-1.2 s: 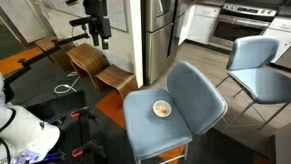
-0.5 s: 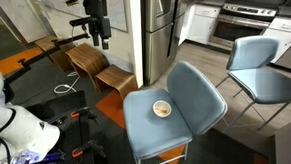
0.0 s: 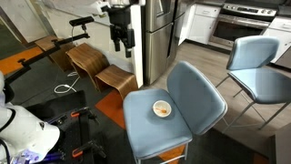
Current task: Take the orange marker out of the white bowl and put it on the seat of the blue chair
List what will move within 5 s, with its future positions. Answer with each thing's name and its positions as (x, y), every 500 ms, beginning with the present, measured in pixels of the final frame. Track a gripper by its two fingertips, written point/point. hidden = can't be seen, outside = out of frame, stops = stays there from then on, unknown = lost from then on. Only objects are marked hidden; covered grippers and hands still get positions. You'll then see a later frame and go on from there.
gripper: (129, 57)/(119, 51) (157, 80)/(146, 72) (160, 93)/(152, 83) (160, 102)/(156, 92) (161, 107)/(158, 100) (159, 110)/(157, 102) (160, 112)/(158, 105) (159, 112)/(158, 108) (159, 110)/(159, 109) (161, 108)/(161, 107) (160, 107)/(159, 106)

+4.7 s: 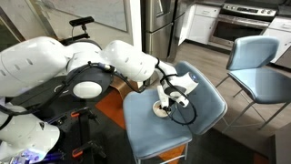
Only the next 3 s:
orange marker: (162, 108) (158, 104) (154, 100) (152, 98) (149, 97) (147, 97) (144, 104)
gripper: (161, 109)/(161, 107) (158, 105)/(158, 104) (150, 101)/(149, 100) (153, 100)/(152, 99) (152, 100)/(151, 99) (146, 98)/(145, 97) (148, 100)/(145, 97)

